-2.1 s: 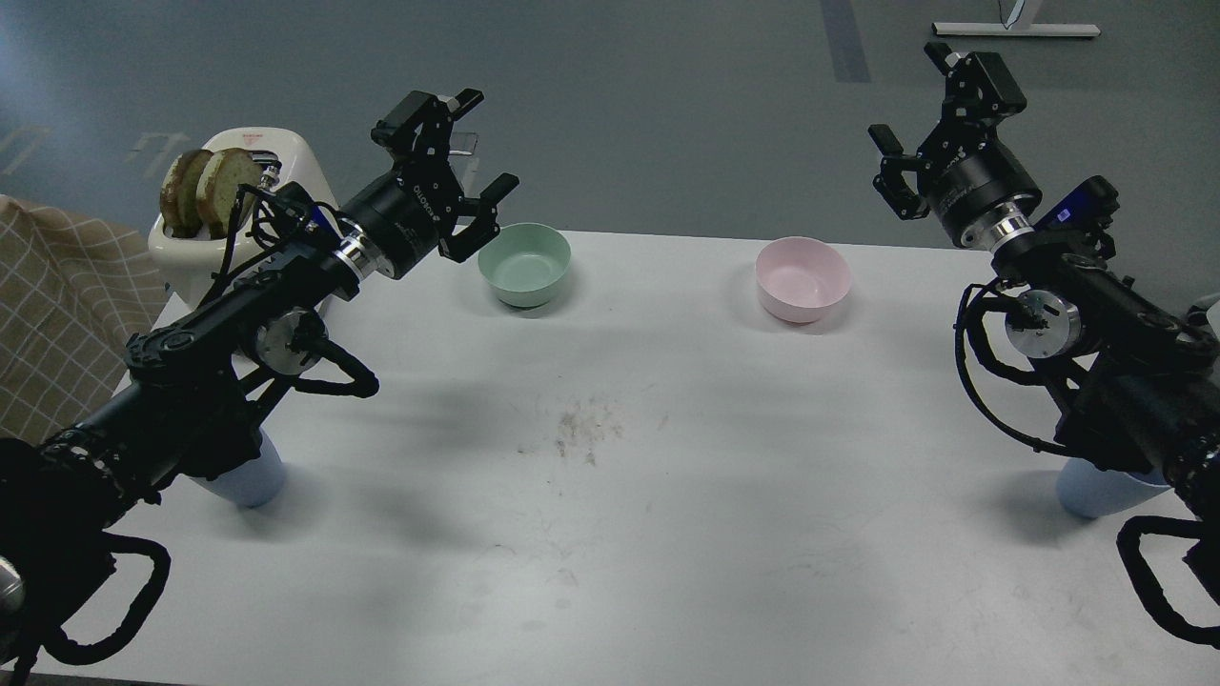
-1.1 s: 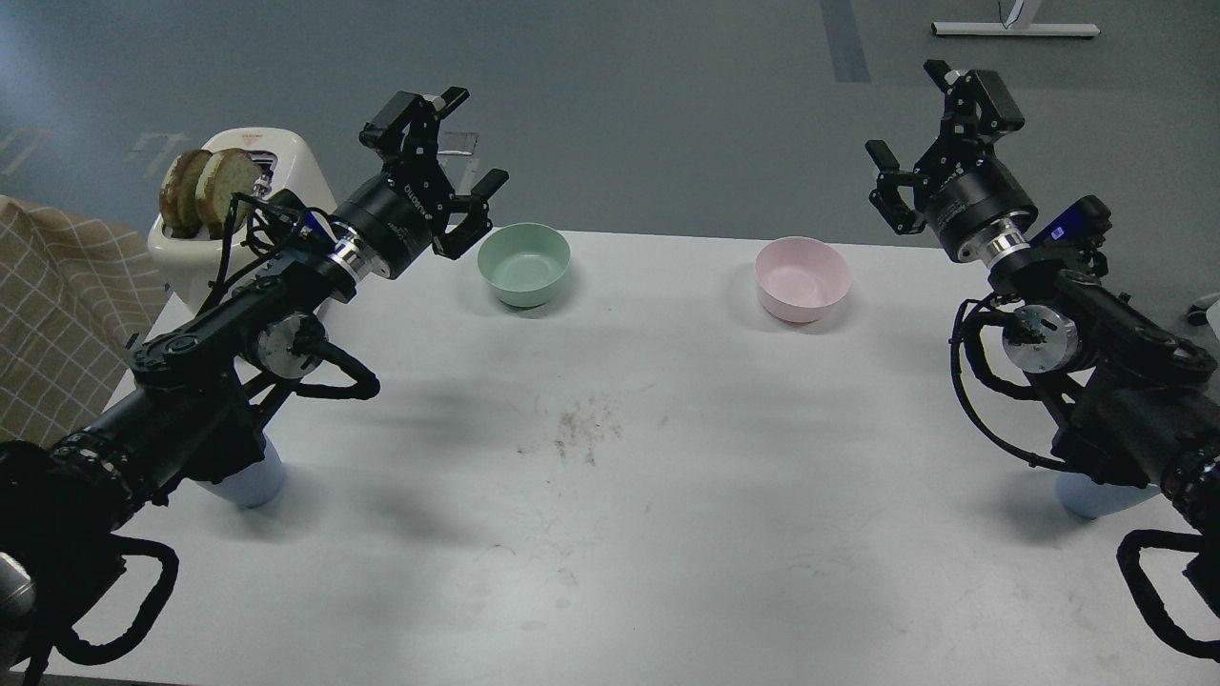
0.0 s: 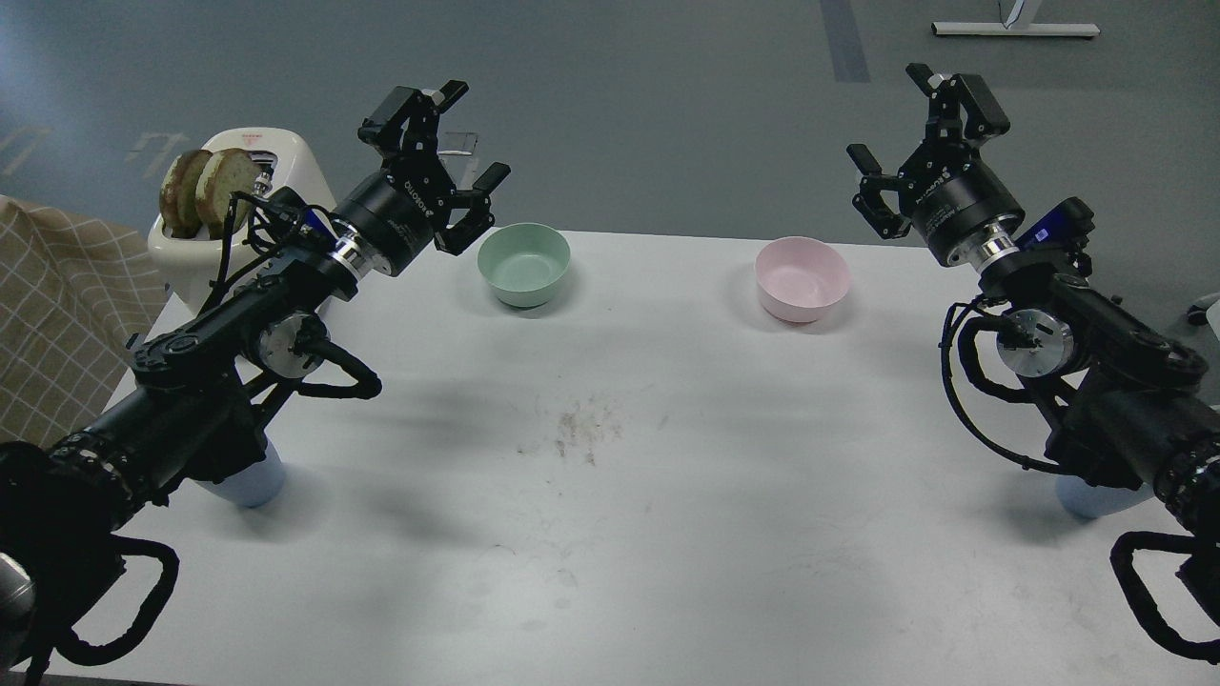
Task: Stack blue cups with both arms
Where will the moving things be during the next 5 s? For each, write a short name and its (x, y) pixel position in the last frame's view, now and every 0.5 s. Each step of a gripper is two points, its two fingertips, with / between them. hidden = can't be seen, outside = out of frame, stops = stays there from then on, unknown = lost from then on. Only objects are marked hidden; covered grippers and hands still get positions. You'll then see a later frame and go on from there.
blue cup: (229, 455) (229, 455) (229, 455) (229, 455) (229, 455) (229, 455) (229, 455) (229, 455) (229, 446) (236, 420) (464, 407)
robot's left gripper: (466, 86)/(507, 162) (471, 85)/(512, 161) (477, 70)/(517, 148) (472, 69)/(487, 145) (309, 222)/(263, 231) (151, 385)/(77, 368) (207, 412)/(141, 397) (230, 431)/(182, 421) (218, 423)/(218, 423) (212, 393)/(212, 393) (437, 298)/(437, 298)
robot's right gripper: (918, 67)/(859, 141) (917, 65)/(857, 139) (908, 61)/(849, 136) (915, 56)/(855, 131) (917, 51)/(855, 127) (908, 55)/(848, 131) (916, 54)/(855, 131) (919, 59)/(859, 135) (925, 58)/(864, 134) (937, 42)/(874, 120) outside/(875, 11)

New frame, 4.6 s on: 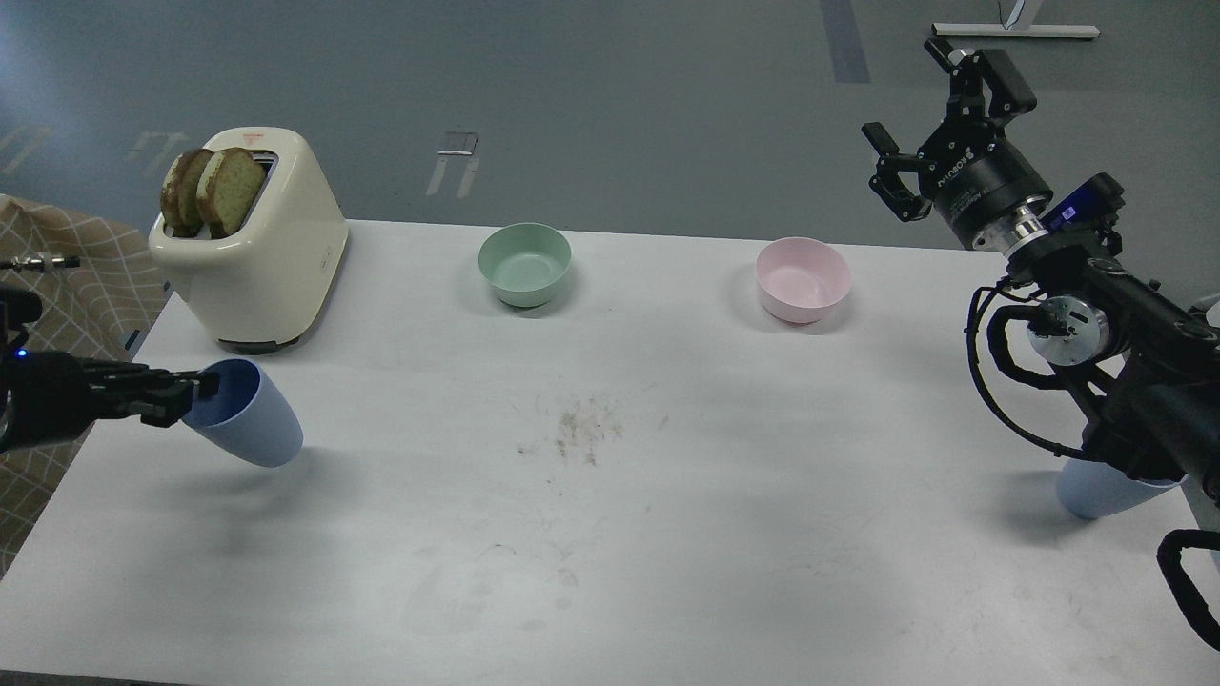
blue cup: (244, 412) (491, 406) (684, 406) (720, 420) stops
robot's left gripper: (225, 378)/(225, 378) (471, 305)/(471, 305) (721, 370)/(721, 370) (717, 385)/(717, 385) (725, 411)/(704, 367) (730, 365)/(691, 305) (667, 100)/(611, 112) (587, 91)/(558, 147) (610, 108)/(580, 162) (622, 124)/(591, 177) (618, 132)/(588, 185)
robot's right gripper: (939, 37)/(875, 115) outside outside outside outside outside outside/(978, 78) (1126, 283)/(1193, 304) (1197, 396)/outside (1178, 447)/outside (1136, 465)/(1159, 465)

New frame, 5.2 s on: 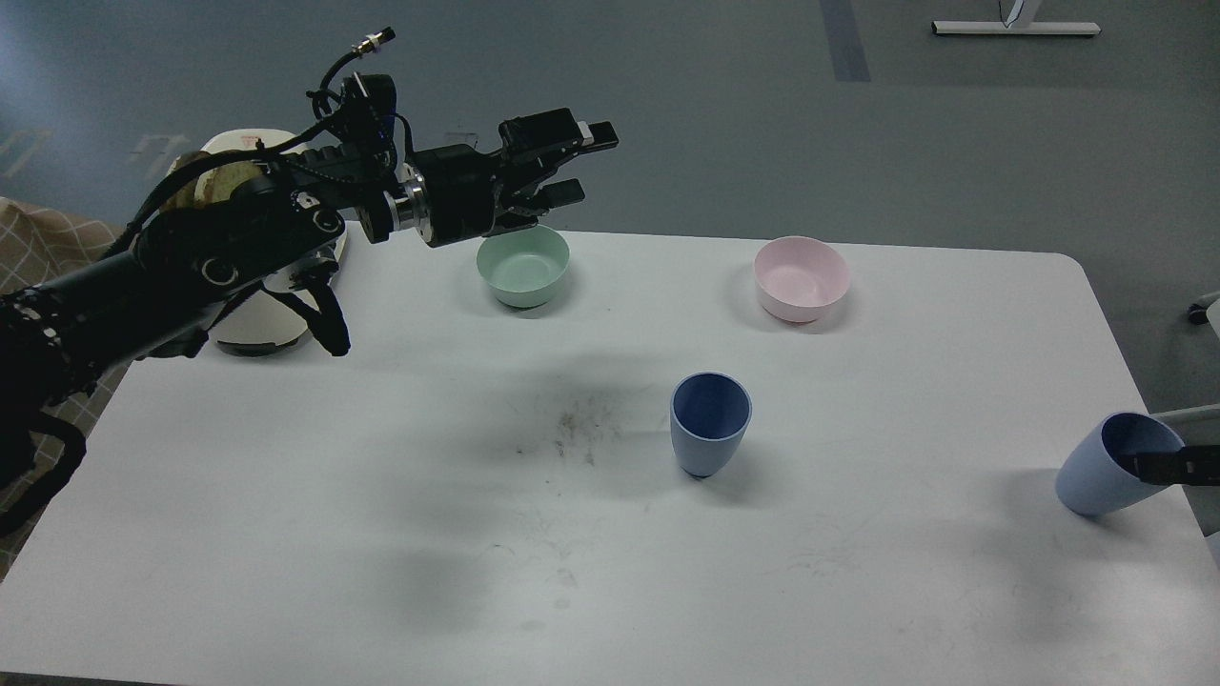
blue cup: (1117, 463) (1102, 406) (963, 293) (804, 285) (736, 334) (741, 368) (730, 386) (714, 394) stops
robot's left gripper: (616, 138)/(587, 190) (618, 140)/(588, 192) (620, 141)/(589, 193) (621, 147)/(590, 197) (618, 146)/(587, 196) (618, 142)/(587, 193) (616, 141)/(586, 193) (614, 139)/(584, 191) (575, 123)/(559, 183) (513, 131)/(529, 200) (489, 173)/(514, 240)
robot's right gripper: (1142, 469)/(1142, 469) (1136, 429)/(1136, 429) (982, 247)/(982, 247) (773, 272)/(773, 272) (748, 329)/(748, 329) (750, 350)/(750, 350) (745, 363)/(754, 351) (730, 339)/(766, 299) (776, 99)/(835, 110) (919, 23)/(909, 94) (927, 109)/(873, 178)

